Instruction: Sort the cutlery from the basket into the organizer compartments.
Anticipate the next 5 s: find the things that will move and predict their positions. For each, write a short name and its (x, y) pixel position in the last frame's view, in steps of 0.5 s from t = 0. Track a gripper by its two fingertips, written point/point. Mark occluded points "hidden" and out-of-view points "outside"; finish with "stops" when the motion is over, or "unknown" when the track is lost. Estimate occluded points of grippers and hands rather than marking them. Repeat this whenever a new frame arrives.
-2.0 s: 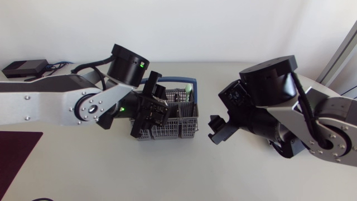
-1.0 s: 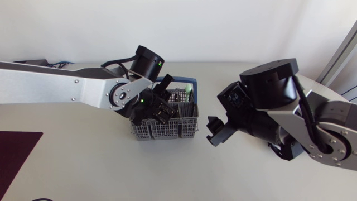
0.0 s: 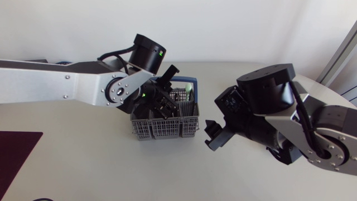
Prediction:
white plastic spoon: hidden (172, 104) (168, 107) (184, 114) (199, 122) (210, 124) (214, 128) (214, 128) hidden hidden hidden
robot's left gripper: (173, 92)/(163, 103) (174, 85)/(162, 97) (168, 84)/(156, 98) (167, 103)/(167, 103) (177, 115)/(177, 115) (189, 116)/(189, 116) (188, 123)/(188, 123) (188, 123)/(188, 123) (188, 124)/(188, 124) (187, 117)/(193, 124) (190, 92)/(208, 110)
robot's right gripper: (206, 123)/(223, 107) (206, 123)/(223, 108) (207, 122)/(224, 106) (211, 124)/(229, 105) (207, 130)/(225, 108) (202, 132)/(218, 110) (204, 130)/(213, 113) (202, 125)/(207, 115) (204, 122)/(205, 120) (206, 120)/(206, 119) (213, 125)/(213, 124)

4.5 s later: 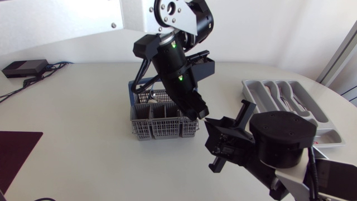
white plastic spoon: hidden hidden (236, 127) (263, 121) (291, 122) (306, 126) (314, 130) (312, 137) (310, 141) stops
robot's left gripper: (187, 117)/(193, 124) (190, 92)/(208, 110) (178, 78)/(198, 98) (168, 71)/(188, 94) (162, 67)/(183, 92) (165, 69)/(186, 95) (164, 70)/(185, 97) (164, 69)/(185, 96) (162, 69)/(183, 98) (131, 70)/(153, 98) (117, 90)/(129, 104)
robot's right gripper: (206, 120)/(206, 119) (213, 125)/(213, 124) (232, 129)/(233, 128) (259, 120)/(259, 120) (287, 126)/(287, 126) (308, 129)/(308, 128) (311, 134)/(311, 134) (309, 141)/(308, 140) (307, 137)/(307, 130) (281, 129)/(284, 114) (227, 109)/(233, 97)

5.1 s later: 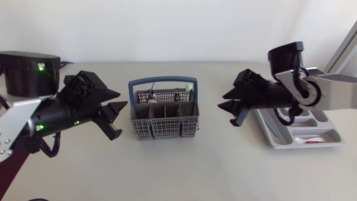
green plastic spoon: (188, 95) (187, 101) (186, 107) (186, 112) (186, 112) (191, 114) (203, 128) (202, 133) (201, 136) (197, 137) (190, 139)
gray cutlery basket with blue handle: (165, 112) (161, 115) (157, 119) (154, 122) (154, 122) (159, 123) (175, 131) (177, 134) (178, 135) (176, 131) (171, 126)
robot's left gripper: (121, 99)/(128, 107) (132, 124)/(132, 125) (133, 115)/(133, 115) (120, 113)/(120, 113) (110, 122)/(110, 122) (122, 132)/(122, 132) (141, 120)/(141, 120) (129, 108)/(129, 108) (139, 133)/(139, 133) (148, 122)/(148, 122) (155, 107)/(155, 107)
robot's right gripper: (218, 107)/(223, 98) (199, 82)/(200, 81) (191, 93)/(191, 93) (199, 99)/(199, 99) (200, 103)/(200, 103) (190, 104)/(190, 104) (198, 120)/(198, 120) (218, 126)/(218, 126) (223, 144)/(223, 144) (210, 150)/(210, 150) (190, 151)/(190, 151)

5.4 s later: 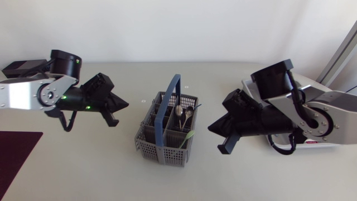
green plastic spoon: (186, 140) (186, 140) (177, 141) (168, 143) (162, 141) (158, 135) (155, 129) (152, 127) stops
gray cutlery basket with blue handle: (167, 124) (167, 124) (166, 124) (165, 123) (166, 122) (169, 119) (172, 116) (170, 115) stops
robot's left gripper: (129, 109)/(129, 109) (132, 150)/(132, 150) (144, 157)/(144, 157) (140, 149)/(140, 150) (134, 136)/(134, 136) (143, 119)/(143, 119) (145, 115)/(145, 115) (142, 113)/(142, 113) (129, 108)/(130, 109) (122, 111)/(124, 116) (141, 124)/(142, 133)
robot's right gripper: (208, 130)/(208, 130) (212, 102)/(212, 102) (198, 93)/(198, 93) (195, 104)/(195, 104) (203, 117)/(203, 117) (207, 122)/(207, 122) (207, 120)/(207, 120) (203, 121)/(203, 121) (212, 116)/(212, 116) (222, 117)/(224, 115) (217, 132)/(223, 126)

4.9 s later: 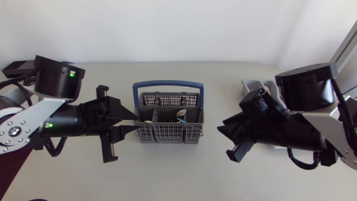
green plastic spoon: (150, 126) (150, 126) (150, 126) (150, 125) (149, 121) (138, 102) (143, 89) (180, 94) (204, 97) stops
robot's left gripper: (139, 123)/(140, 132) (144, 124)/(145, 132) (148, 118)/(149, 125) (150, 121)/(150, 125) (149, 120)/(149, 120) (137, 99)/(137, 99) (137, 83)/(137, 83) (177, 86)/(177, 86) (194, 89)/(194, 89) stops
robot's right gripper: (218, 130)/(224, 124) (214, 135)/(221, 128) (211, 136)/(217, 129) (209, 136)/(215, 129) (208, 138)/(214, 130) (206, 139)/(212, 131) (208, 127)/(215, 118) (205, 110)/(214, 100) (194, 106)/(203, 96) (195, 101)/(203, 93) (198, 95)/(200, 94)

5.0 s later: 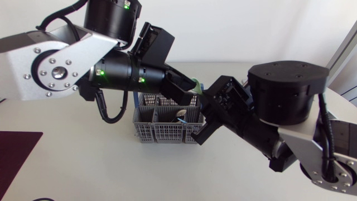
green plastic spoon: (203, 97) (223, 103) (243, 109) (268, 119) (297, 127) (308, 130) (308, 133) (308, 137) stops
robot's left gripper: (195, 90)/(195, 90) (178, 74)/(193, 82) (142, 41)/(162, 51) (155, 89)/(166, 112) (163, 97)/(172, 123) (166, 102)/(173, 129) (168, 109)/(173, 137) (171, 118)/(175, 142) (179, 119)/(182, 136) (180, 122)/(182, 131) (182, 123)/(183, 126)
robot's right gripper: (198, 95)/(200, 94) (200, 103)/(201, 102) (227, 109)/(228, 108) (257, 123)/(258, 122) (292, 126)/(292, 124) (307, 137)/(307, 136) (307, 142)/(307, 137) (312, 135)/(314, 119) (295, 145)/(298, 129) (278, 155)/(283, 137) (270, 158)/(274, 140)

